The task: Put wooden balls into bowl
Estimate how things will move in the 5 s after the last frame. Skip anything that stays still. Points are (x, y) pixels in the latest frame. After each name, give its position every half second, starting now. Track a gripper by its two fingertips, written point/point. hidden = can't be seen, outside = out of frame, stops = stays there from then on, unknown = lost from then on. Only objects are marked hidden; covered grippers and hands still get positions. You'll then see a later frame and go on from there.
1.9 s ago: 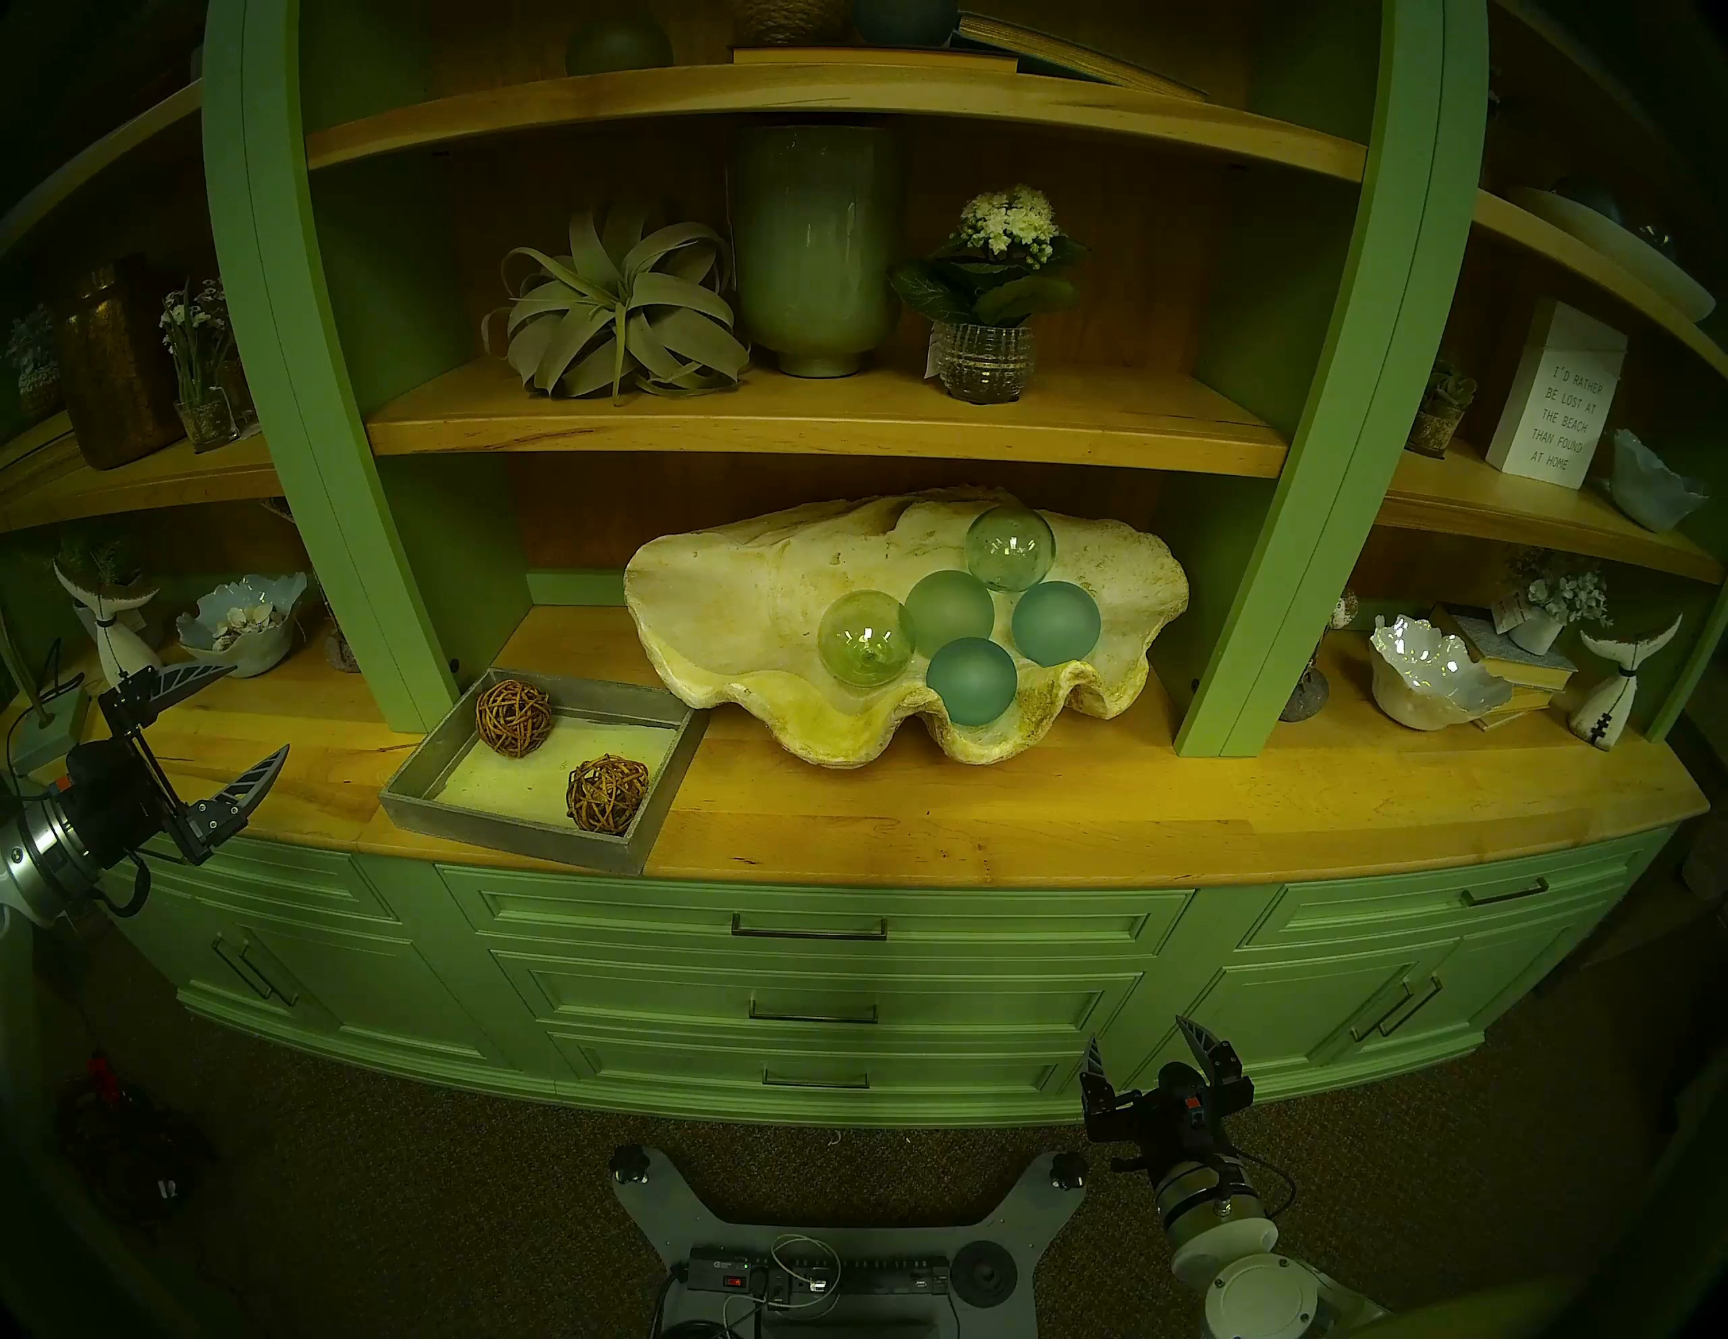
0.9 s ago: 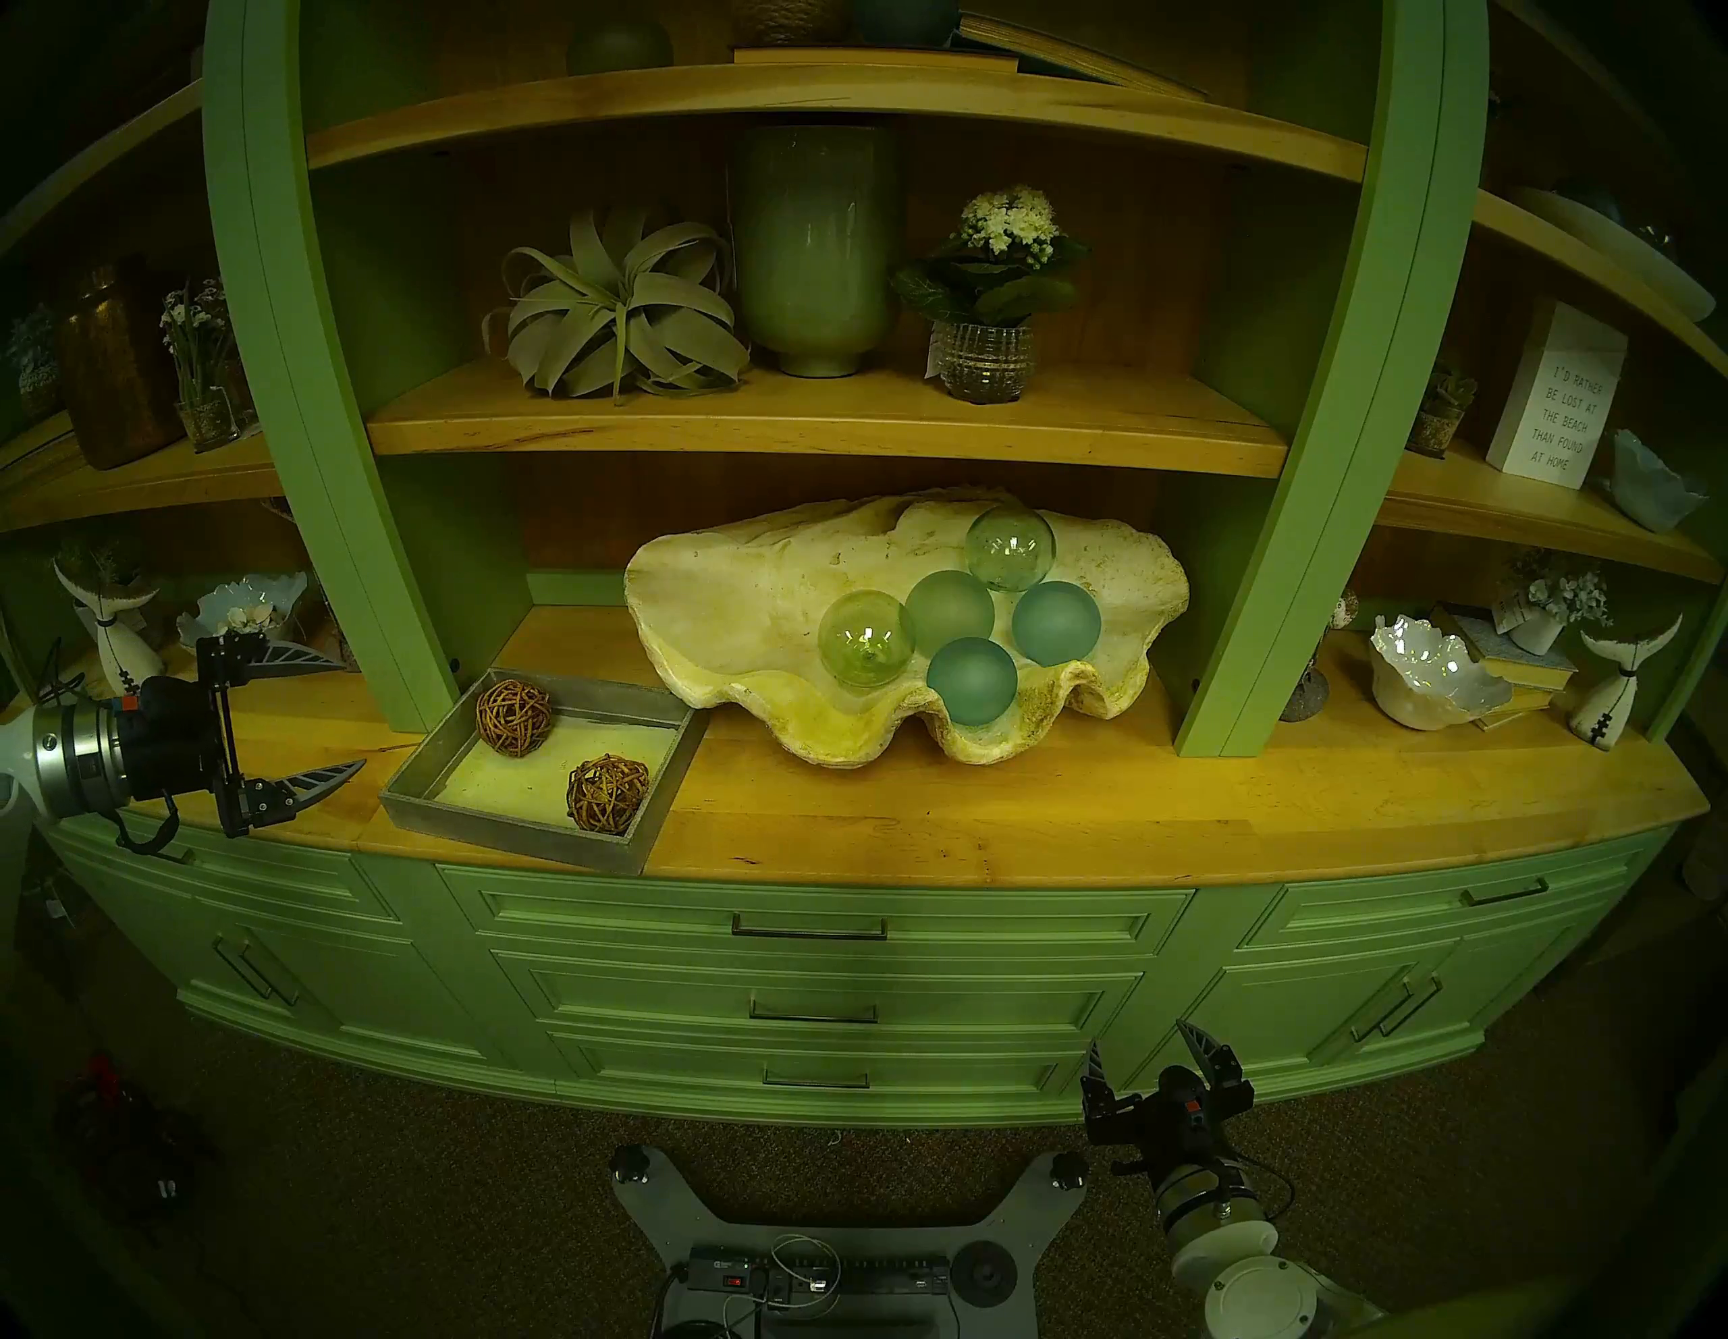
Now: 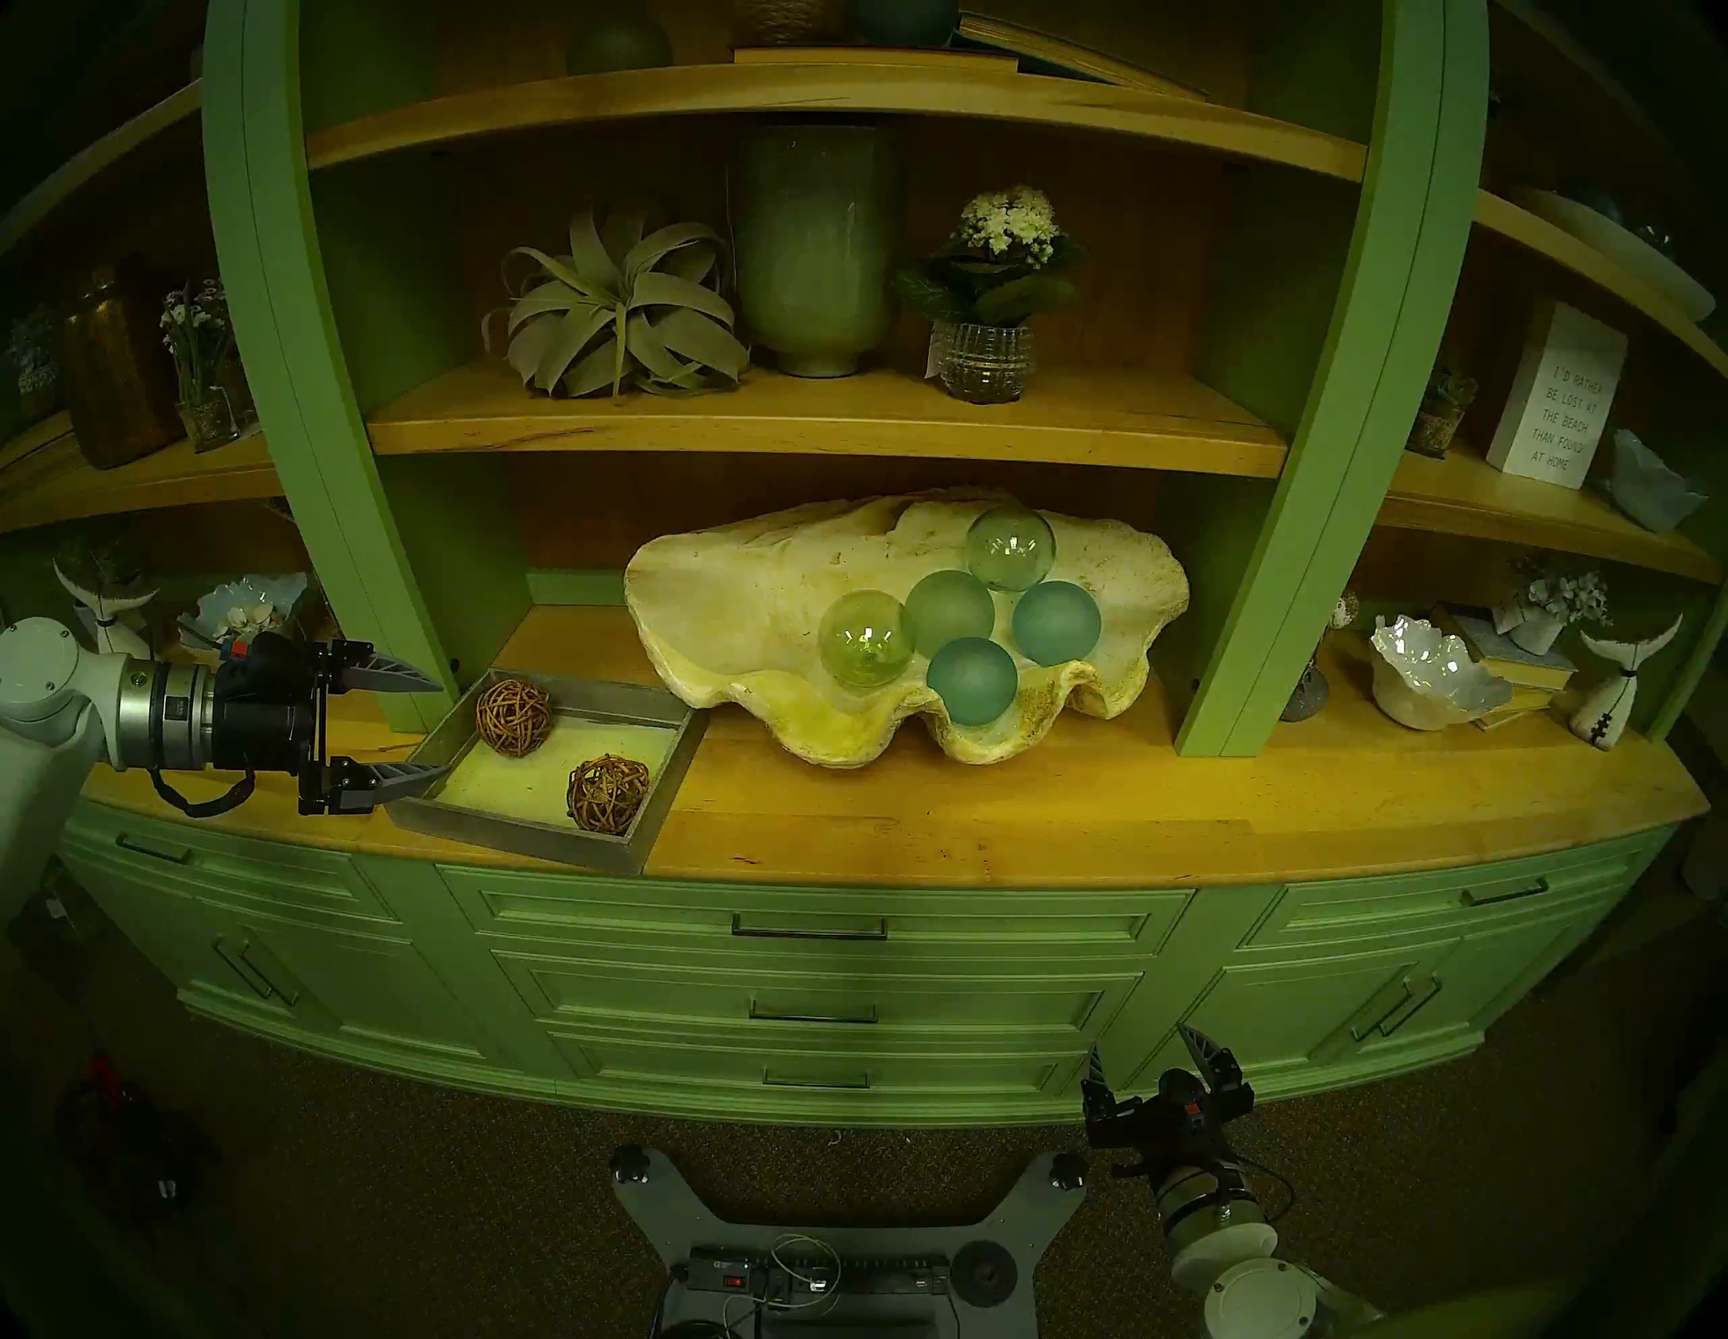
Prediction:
robot's left gripper: (389, 684)/(394, 763) (412, 687)/(418, 760) (465, 700)/(472, 769) (528, 709)/(538, 773) (562, 720)/(575, 779) (579, 724)/(594, 779) (597, 732)/(607, 784) (578, 748)/(581, 799) (546, 761)/(545, 813) (568, 742)/(566, 794) (567, 743)/(561, 799)

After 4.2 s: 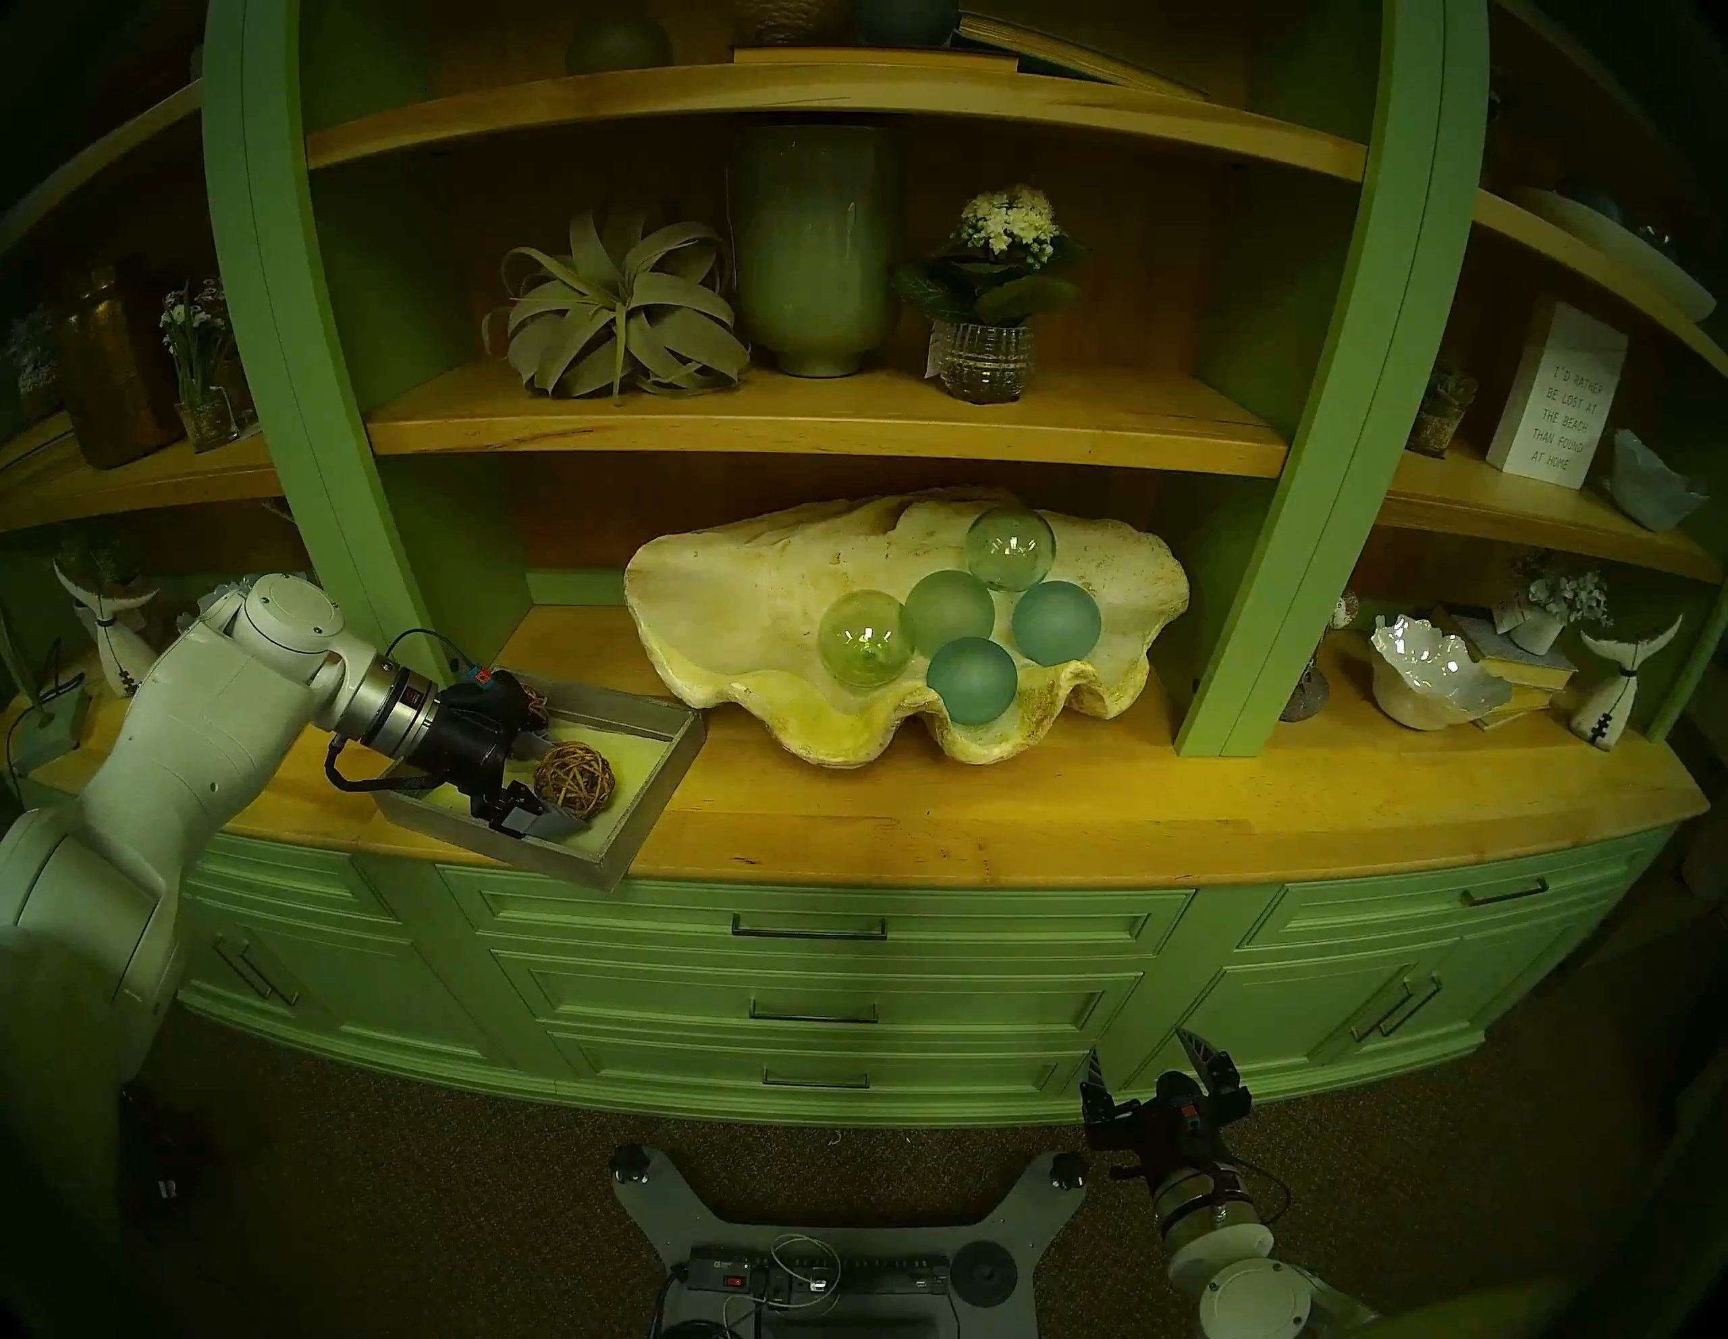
robot's left gripper: (553, 754)/(551, 806) (571, 736)/(568, 789) (556, 736)/(549, 796) (528, 637)/(527, 702) (507, 634)/(509, 699) (512, 637)/(508, 707) (499, 675)/(485, 749) (509, 717)/(487, 793) (519, 688)/(503, 763) (544, 704)/(530, 776) (555, 703)/(544, 772)

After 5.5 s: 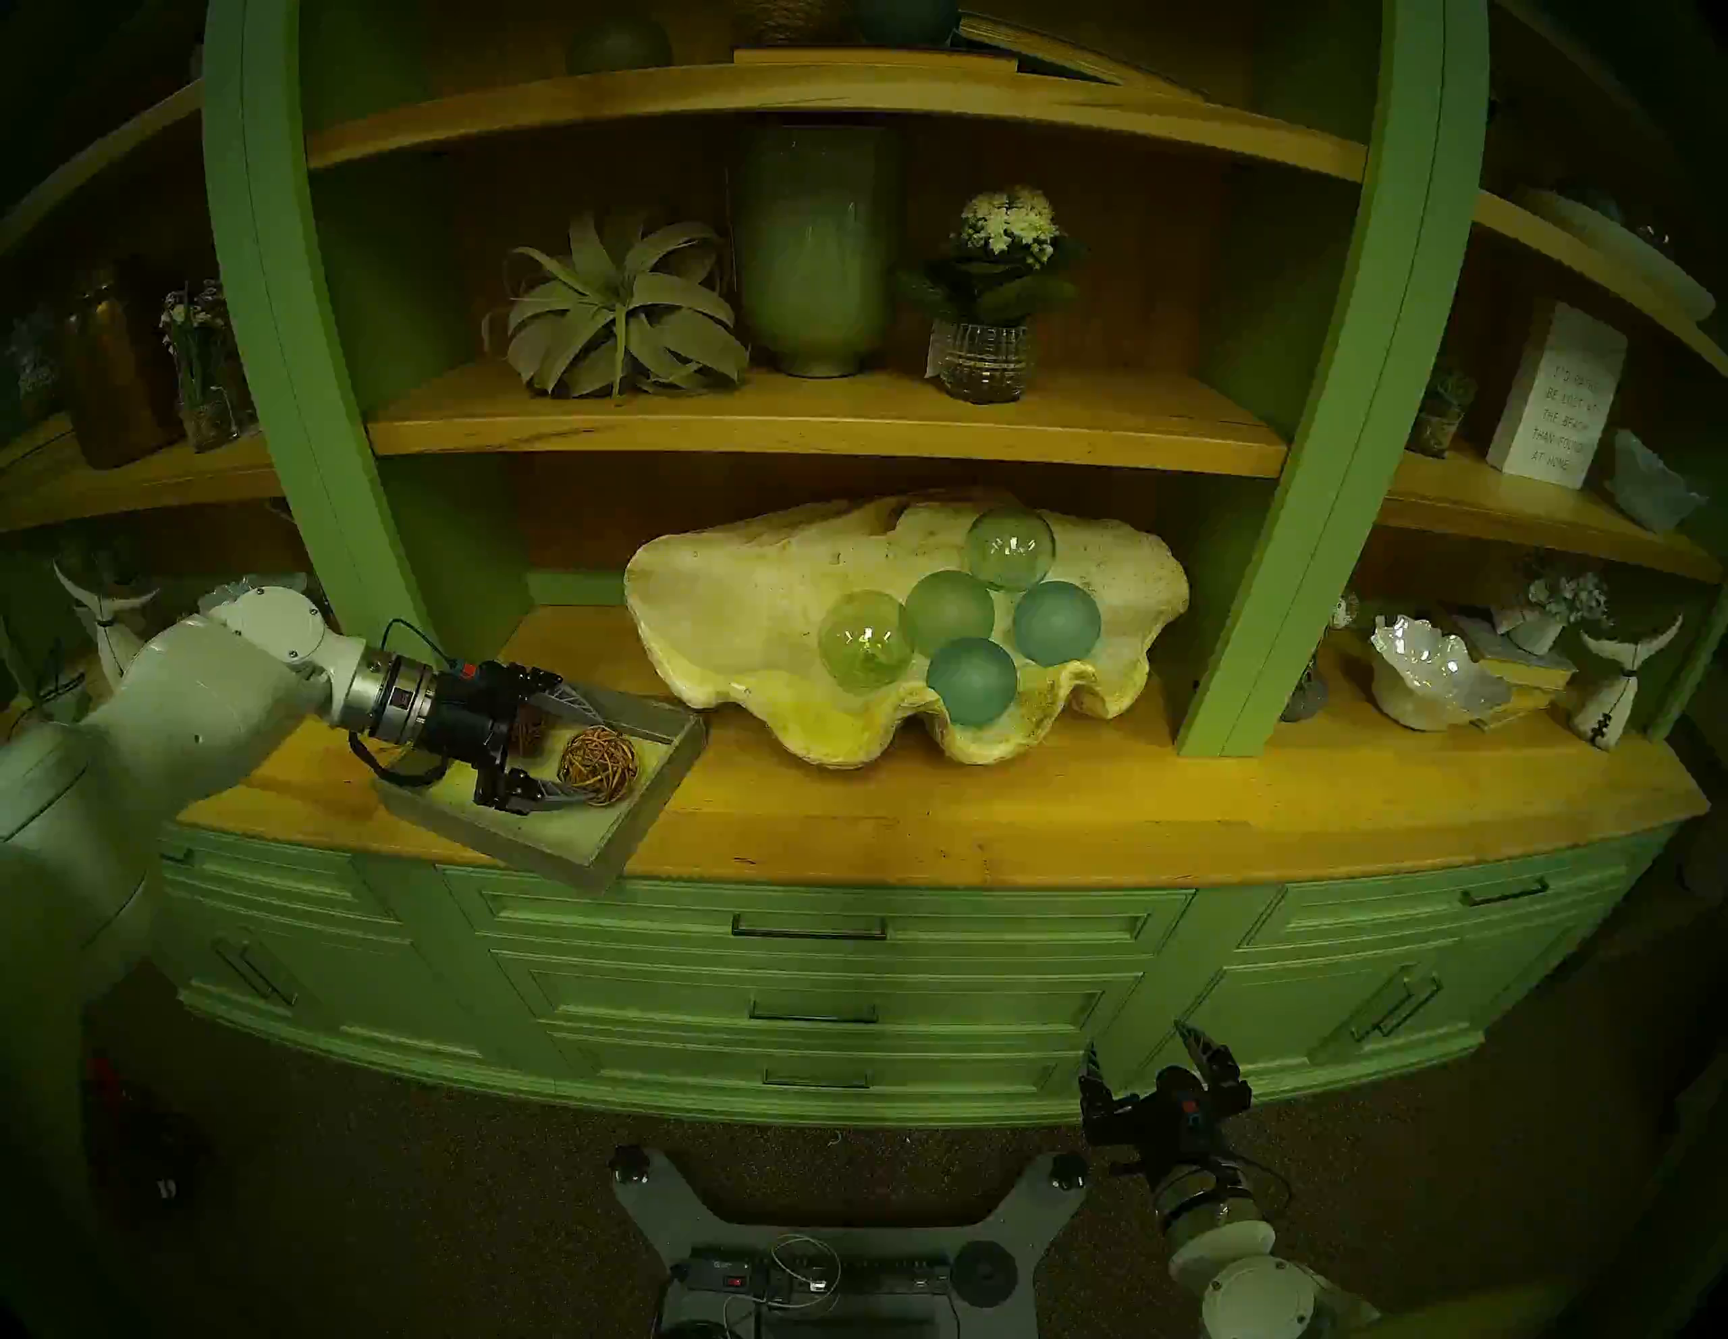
brown wicker ball: (597, 764) (610, 759) (616, 759) (605, 769) (591, 740) (570, 694) (543, 648) (576, 621) (652, 610) (693, 599) (715, 597)
robot's left gripper: (568, 711)/(558, 779) (589, 710)/(580, 778) (606, 713)/(596, 781) (610, 737)/(598, 806) (590, 716)/(585, 762) (572, 669)/(569, 718) (539, 626)/(537, 676) (564, 599)/(572, 641) (645, 593)/(653, 637) (685, 581)/(697, 622) (704, 576)/(719, 613)

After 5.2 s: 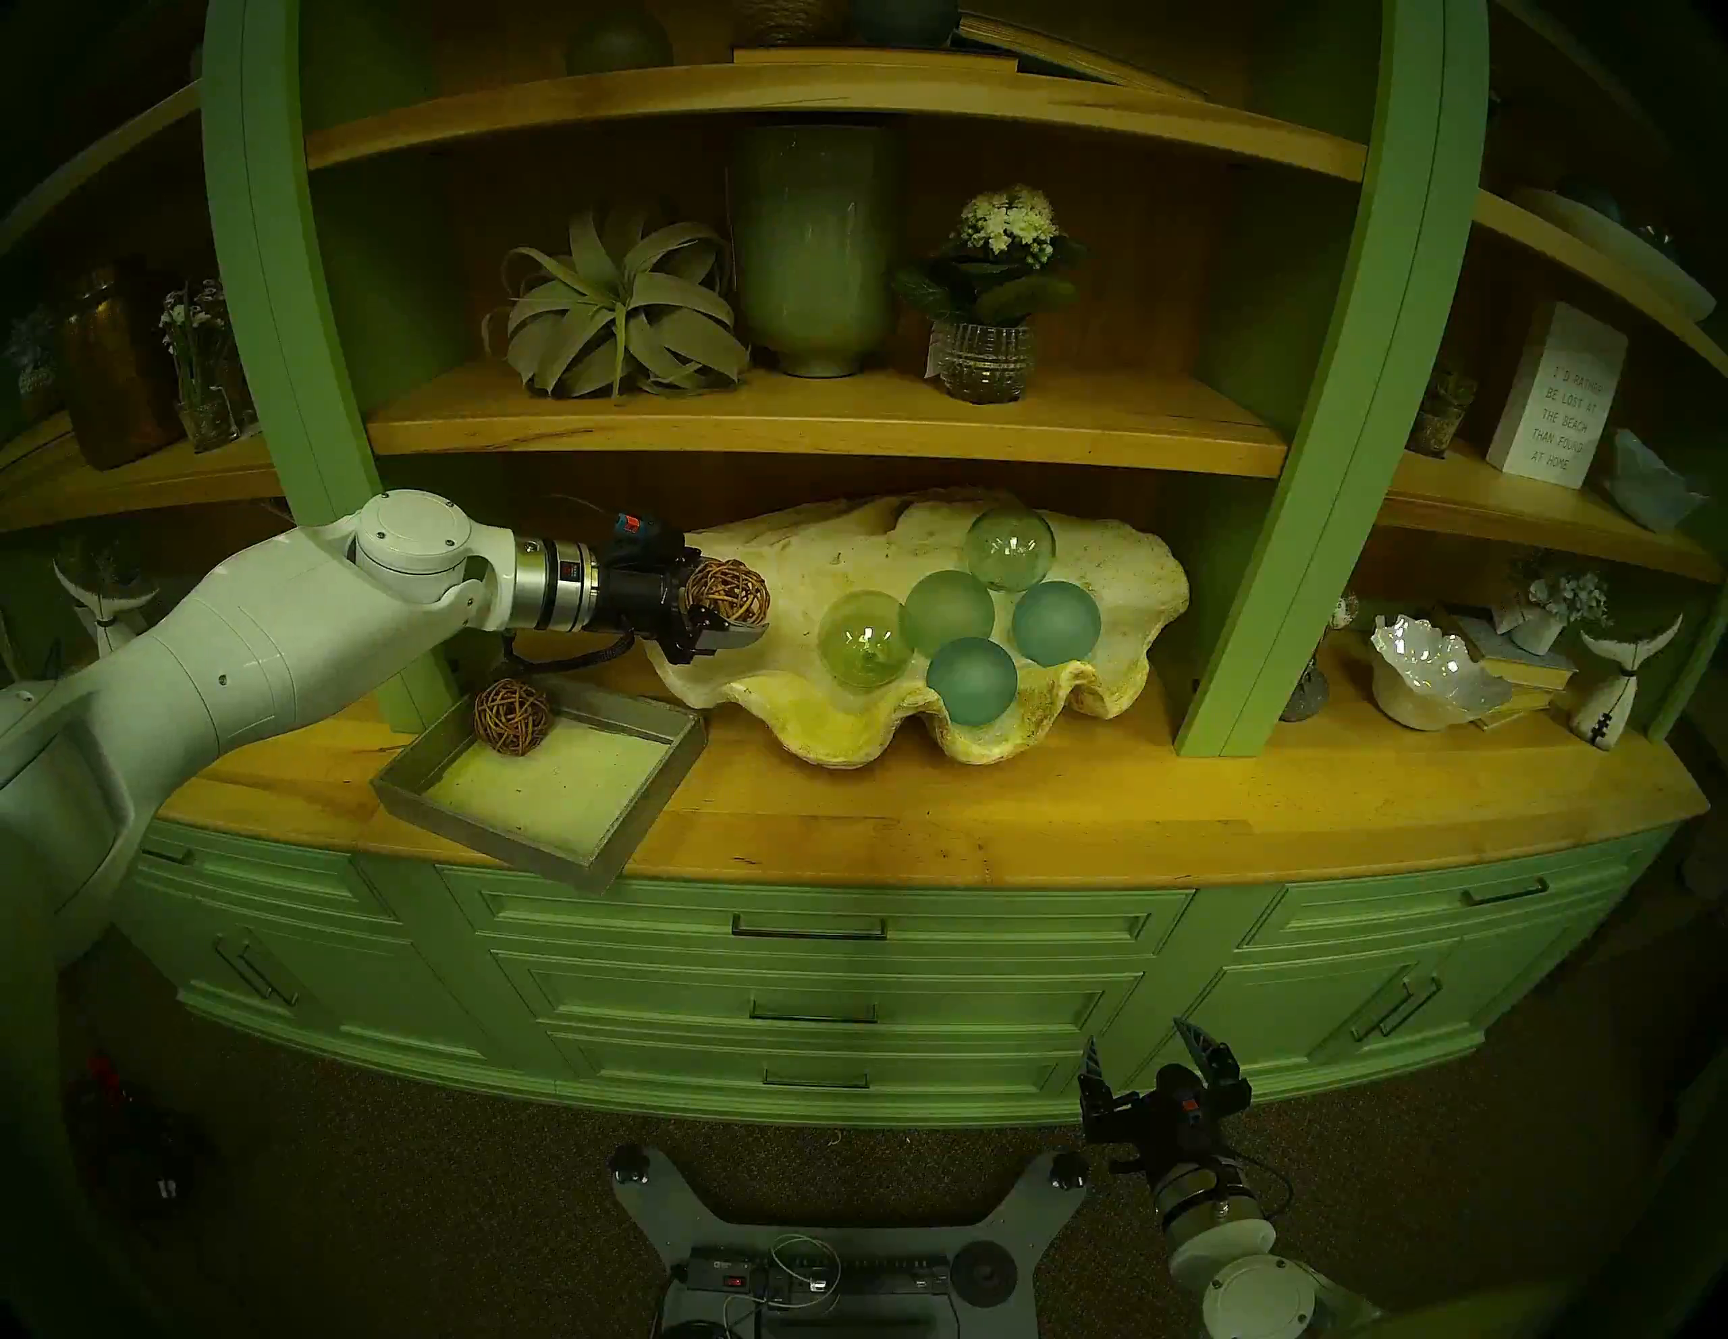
brown wicker ball: (724, 597) (745, 600) (767, 604) (788, 607) stops
robot's left gripper: (716, 580)/(731, 617) (730, 590)/(743, 633) (729, 586)/(746, 645) (714, 585)/(729, 648) (637, 573)/(649, 641) (564, 575)/(570, 649) (499, 638)/(496, 721) (468, 657)/(473, 739) (472, 650)/(484, 725) (471, 667)/(477, 741) (490, 669)/(492, 742)

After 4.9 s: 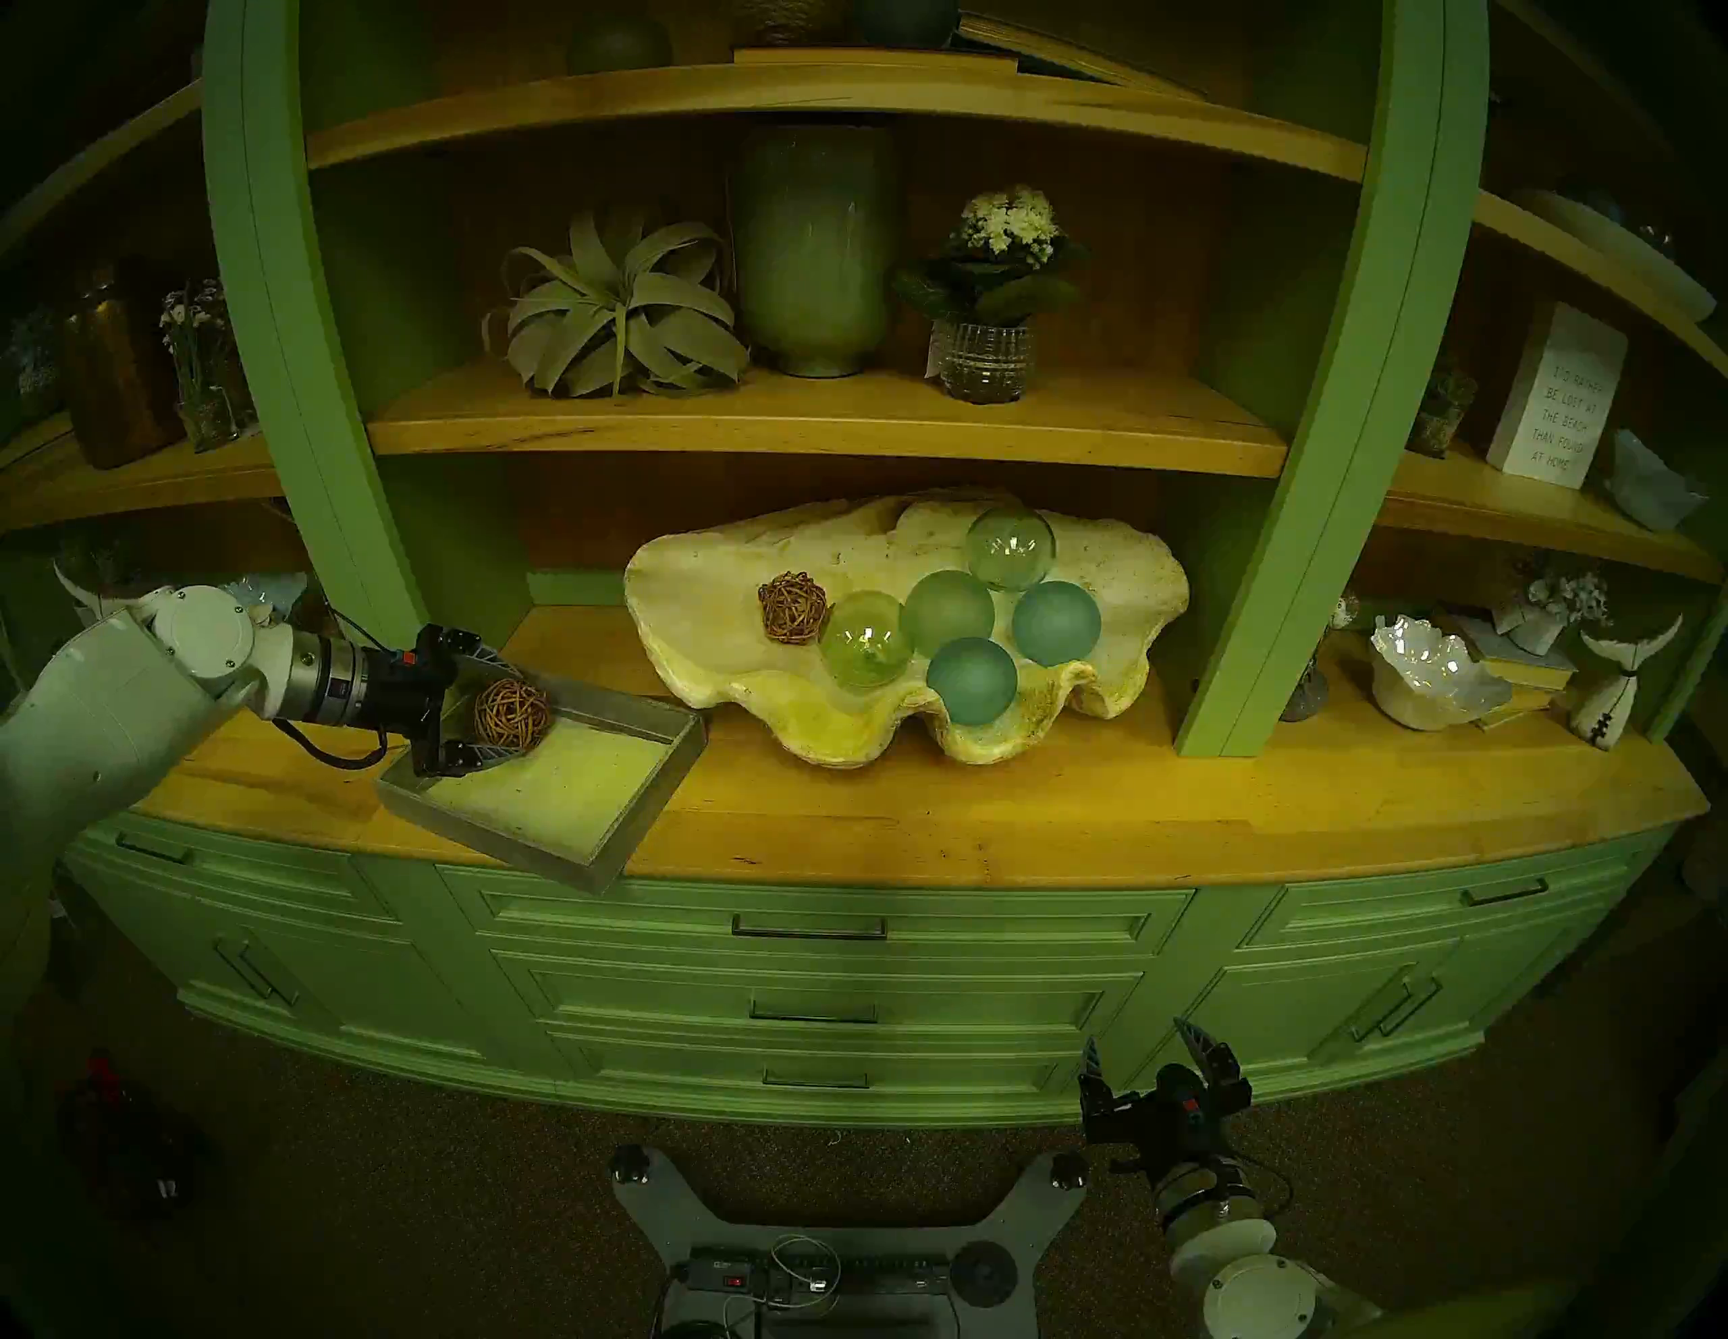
robot's left gripper: (487, 669)/(489, 742) (492, 664)/(494, 735) (497, 669)/(497, 739) (503, 680)/(500, 738) (520, 675)/(516, 719) (531, 662)/(530, 665) (513, 643)/(499, 726) (458, 651)/(450, 729) (476, 665)/(469, 739) (483, 663)/(477, 734) (505, 636)/(503, 709)

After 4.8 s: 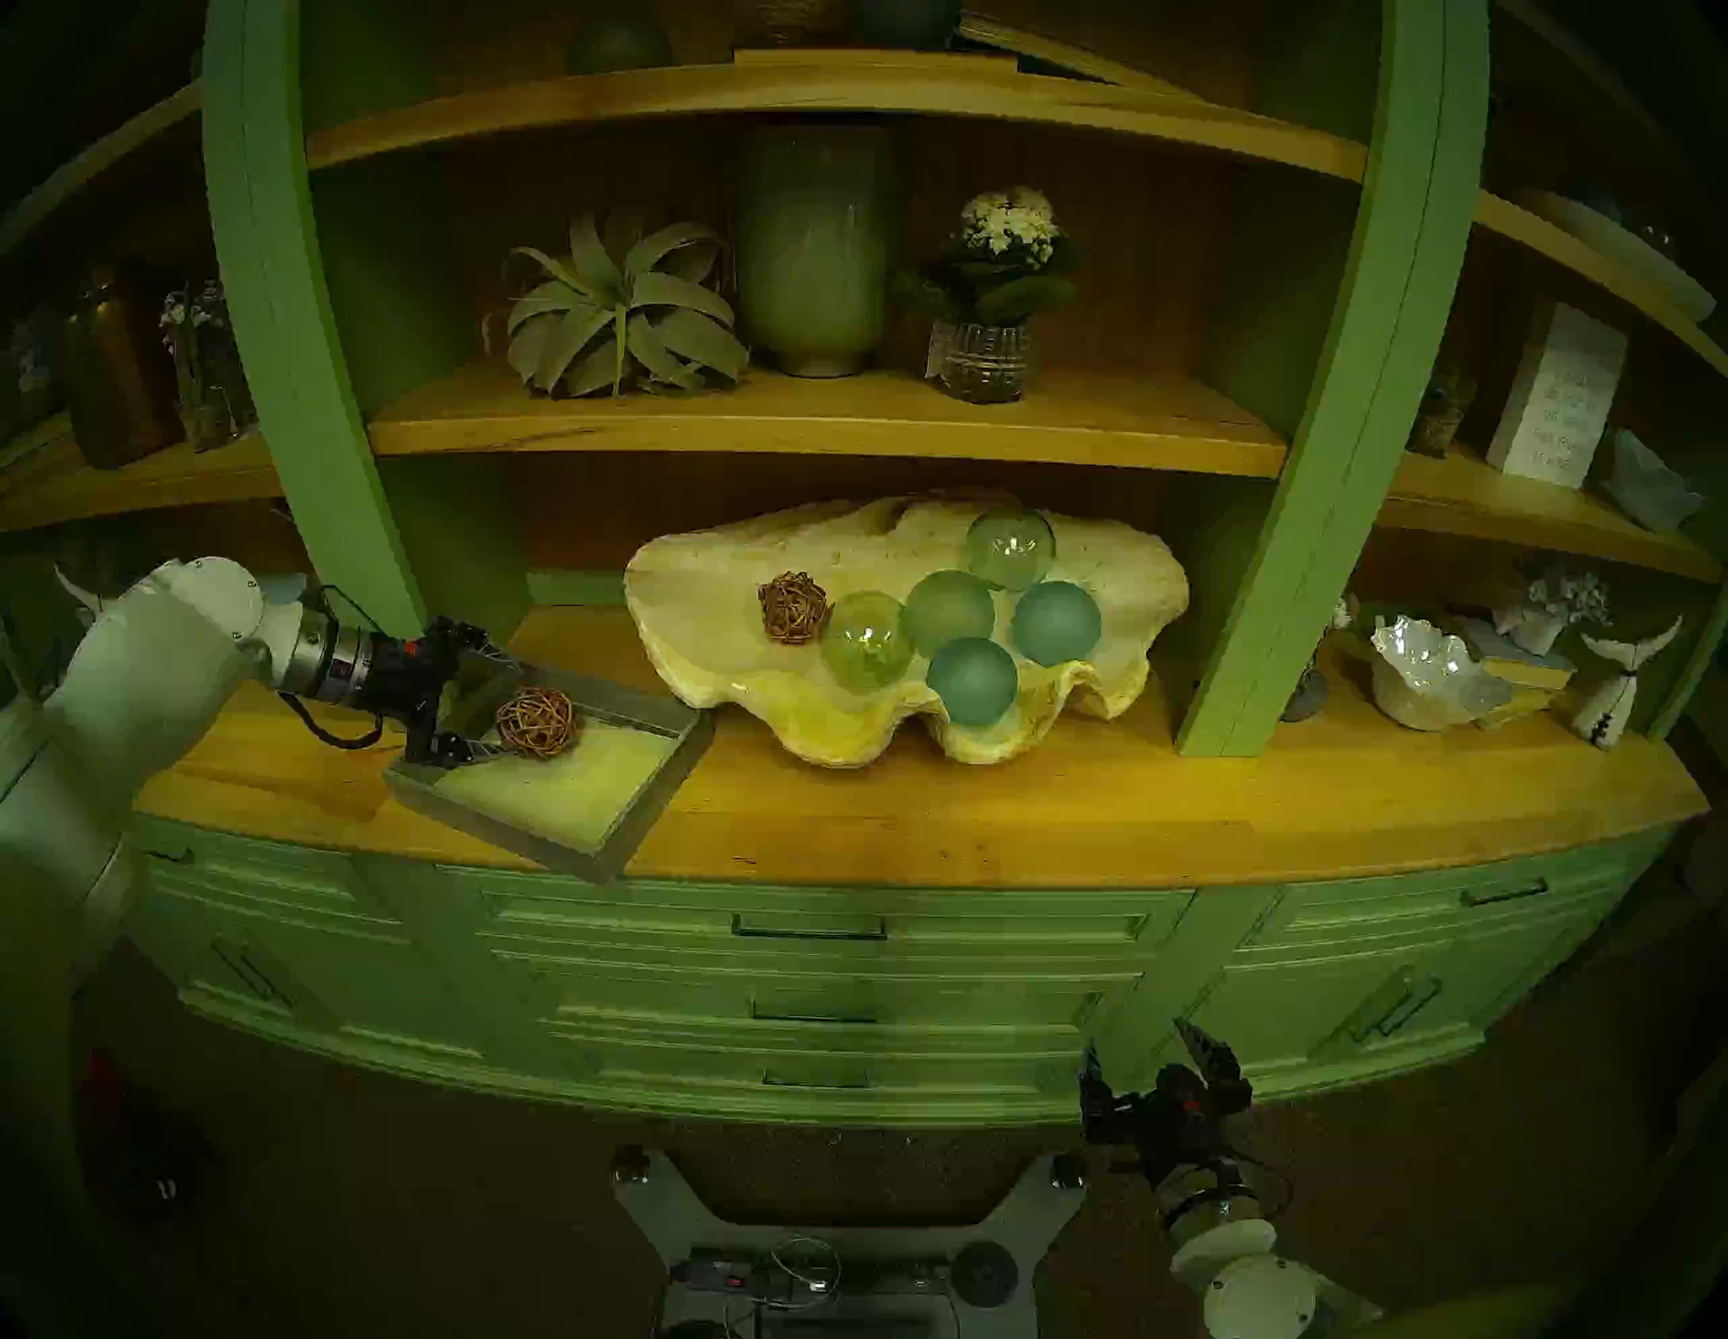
brown wicker ball: (537, 723) (540, 721) (532, 723) (532, 723) (532, 723) (532, 723) (535, 723) (541, 712) (538, 660) (566, 619) (597, 605)
robot's left gripper: (490, 664)/(483, 736) (502, 640)/(500, 712) (483, 651)/(489, 713) (510, 649)/(523, 708) (507, 670)/(522, 727) (509, 683)/(528, 736) (524, 691)/(542, 744) (534, 694)/(544, 734) (535, 638)/(539, 685) (550, 594)/(552, 642) (612, 571)/(622, 615)

